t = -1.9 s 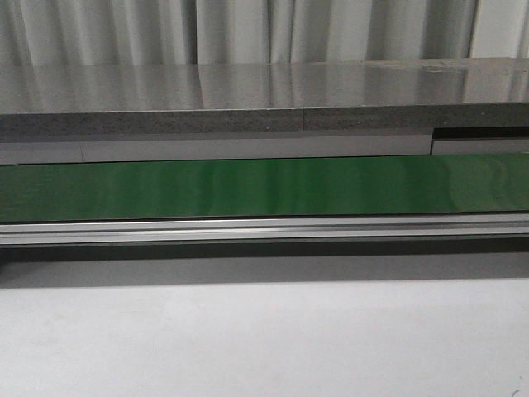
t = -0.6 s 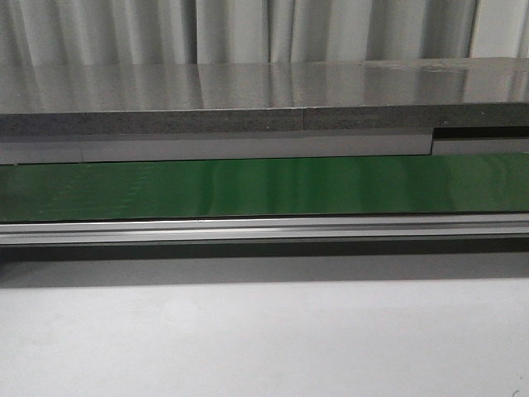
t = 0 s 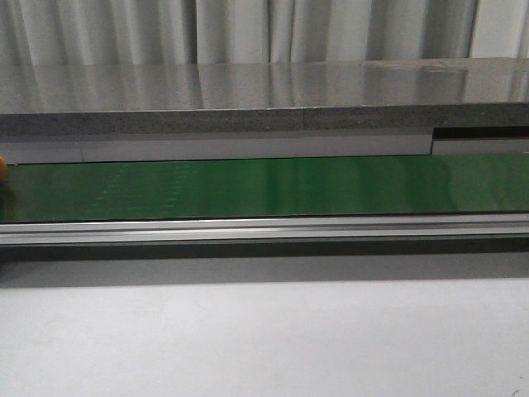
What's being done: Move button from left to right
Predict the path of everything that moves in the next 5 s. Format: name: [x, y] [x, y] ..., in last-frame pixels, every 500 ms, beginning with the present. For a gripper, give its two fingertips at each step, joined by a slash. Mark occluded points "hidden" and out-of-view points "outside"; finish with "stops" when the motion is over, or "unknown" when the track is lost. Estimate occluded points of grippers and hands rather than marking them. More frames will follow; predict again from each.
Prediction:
yellow and black push button: [2, 171] [10, 178] [45, 178] [80, 178] [115, 179] [151, 178] [186, 177] [225, 176] [264, 175] [303, 174] [341, 174]

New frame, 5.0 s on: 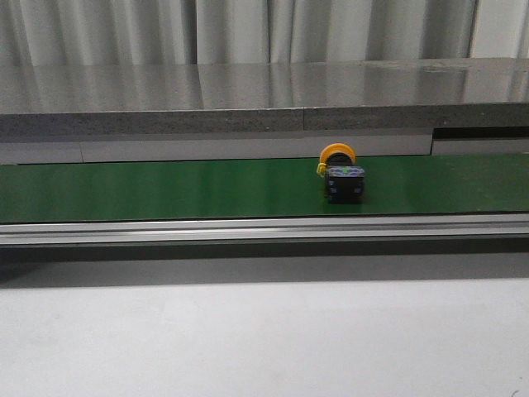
yellow and black push button: [341, 174] [379, 173] [416, 172] [453, 164] [484, 122] hidden hidden hidden hidden hidden hidden
robot's right gripper: outside [446, 84]/[500, 94] [414, 148]/[462, 153] [426, 193]/[459, 193] [462, 143]/[496, 144] outside outside outside outside outside outside

